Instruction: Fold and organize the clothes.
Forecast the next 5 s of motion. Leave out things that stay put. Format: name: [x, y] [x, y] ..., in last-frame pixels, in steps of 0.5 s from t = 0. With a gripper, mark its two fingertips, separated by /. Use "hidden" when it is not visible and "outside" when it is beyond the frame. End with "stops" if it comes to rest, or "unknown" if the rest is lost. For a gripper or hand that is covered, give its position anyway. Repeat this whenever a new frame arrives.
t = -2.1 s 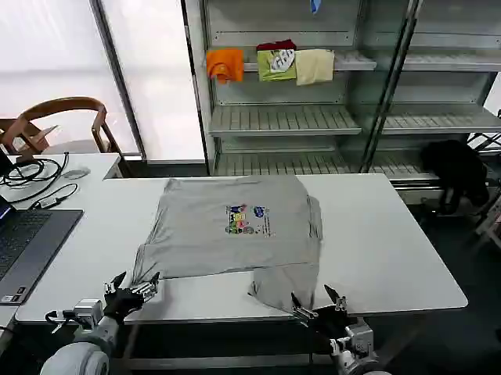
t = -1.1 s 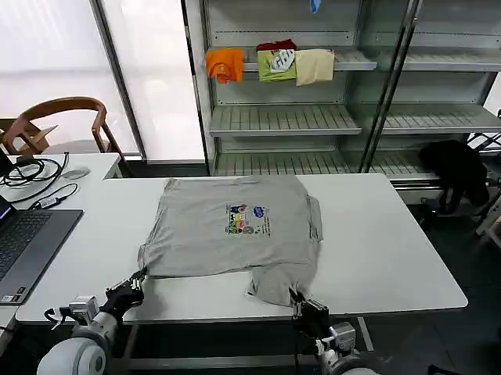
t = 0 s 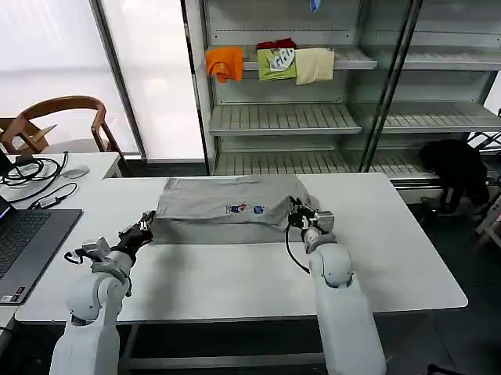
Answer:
grey printed polo shirt: [235, 210] [235, 209] [236, 209] [237, 210] [238, 212] [237, 218] [235, 226] [225, 252] [223, 257] stops
robot's left gripper: [153, 212]/[153, 212] [143, 217]/[166, 214] [142, 218]/[165, 214] [147, 230]/[171, 228] [161, 236]/[161, 236] [162, 241]/[162, 241] [147, 255]/[147, 255] [112, 290]/[139, 285] [89, 295]/[120, 288] [100, 249]/[129, 244] [134, 209]/[158, 208]
robot's right gripper: [291, 192]/[291, 192] [282, 188]/[304, 184] [285, 194]/[308, 190] [298, 220]/[316, 217] [316, 230]/[316, 230] [312, 234]/[312, 234] [305, 252]/[305, 252] [285, 285]/[312, 281] [293, 280]/[322, 277] [285, 222]/[313, 220] [279, 195]/[302, 192]

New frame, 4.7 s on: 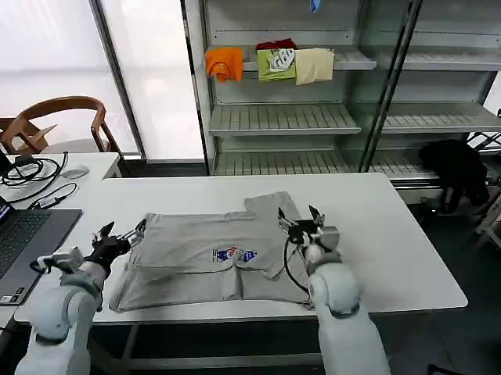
grey printed polo shirt: [223, 257] [223, 257] [223, 257] [223, 257] [221, 257] [219, 256] [218, 263] [218, 271] [219, 273] stops
robot's left gripper: [117, 223]/[144, 220] [142, 209]/[165, 208] [143, 215]/[162, 215] [155, 219]/[155, 219] [157, 216]/[157, 216] [151, 205]/[151, 205] [142, 216]/[142, 216] [137, 233]/[138, 233] [125, 252]/[147, 251] [134, 265]/[135, 265] [139, 267]/[139, 267]
robot's right gripper: [277, 201]/[303, 198] [284, 195]/[306, 193] [279, 199]/[299, 196] [281, 205]/[281, 205] [280, 196]/[280, 196] [274, 196]/[274, 196] [288, 216]/[288, 216] [300, 235]/[300, 235] [300, 255]/[326, 253] [320, 242]/[347, 242] [320, 233]/[348, 234]

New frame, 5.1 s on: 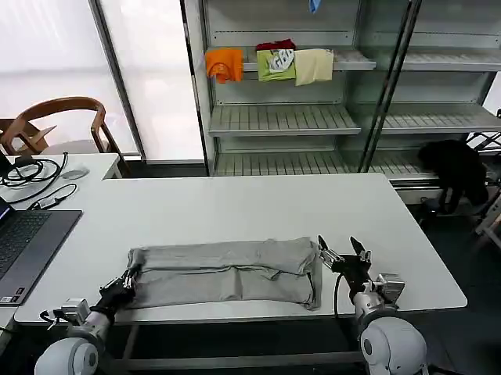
grey printed polo shirt: [222, 274] [200, 270] [150, 258] [152, 258] [173, 263] [177, 264] [178, 265] [178, 265] [179, 265] [180, 265] [168, 264]
robot's left gripper: [139, 266]/[139, 266] [120, 254]/[120, 254] [62, 213]/[62, 213] [96, 200]/[97, 200] [176, 225]/[177, 225] [201, 240]/[226, 252] [219, 241]/[245, 250] [144, 231]/[171, 234] [120, 245]/[146, 245] [141, 258]/[142, 258] [146, 261]/[146, 261]
robot's right gripper: [319, 233]/[347, 234] [317, 232]/[344, 233] [312, 233]/[339, 234] [310, 236]/[337, 237] [311, 238]/[338, 238] [315, 239]/[341, 239] [315, 239]/[341, 239] [312, 241]/[338, 240] [315, 244]/[341, 244] stops

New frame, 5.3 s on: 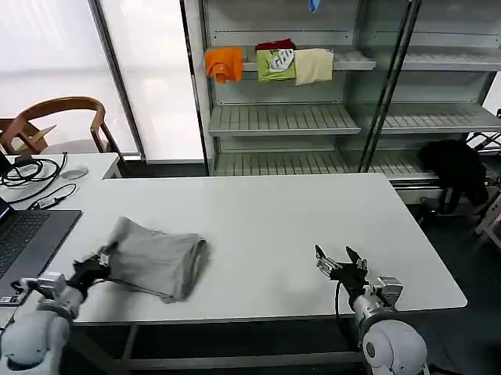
grey printed polo shirt: [155, 262] [98, 238] [110, 243] [173, 252] [204, 251] [206, 251] [208, 251] [218, 253] [228, 255] [236, 257] [236, 257]
robot's left gripper: [129, 249]/[129, 250] [53, 201]/[54, 202] [108, 217]/[108, 217] [207, 240]/[209, 241] [244, 230]/[269, 238] [216, 207]/[243, 214] [155, 205]/[184, 208] [140, 211]/[169, 213] [139, 216]/[168, 218] [137, 228]/[165, 230] [128, 243]/[156, 243]
robot's right gripper: [317, 243]/[343, 244] [312, 244]/[338, 245] [316, 249]/[341, 250] [317, 251]/[342, 252] [307, 249]/[332, 249] [265, 245]/[288, 247] [245, 253]/[245, 253] [248, 256]/[248, 256] [266, 258]/[289, 261] [298, 256]/[323, 256] [328, 247]/[356, 244]

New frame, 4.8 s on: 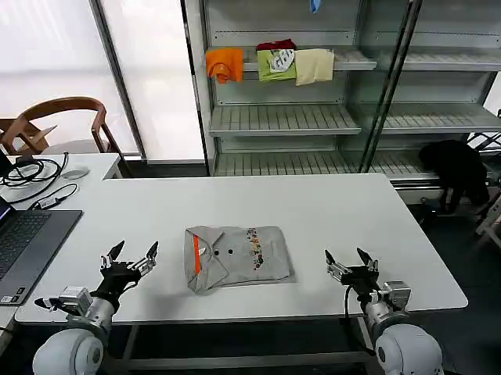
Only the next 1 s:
robot's left gripper: [131, 239]/[159, 239] [128, 246]/[155, 245] [125, 250]/[152, 247]
robot's right gripper: [320, 251]/[346, 250] [336, 245]/[364, 240] [340, 245]/[369, 240]

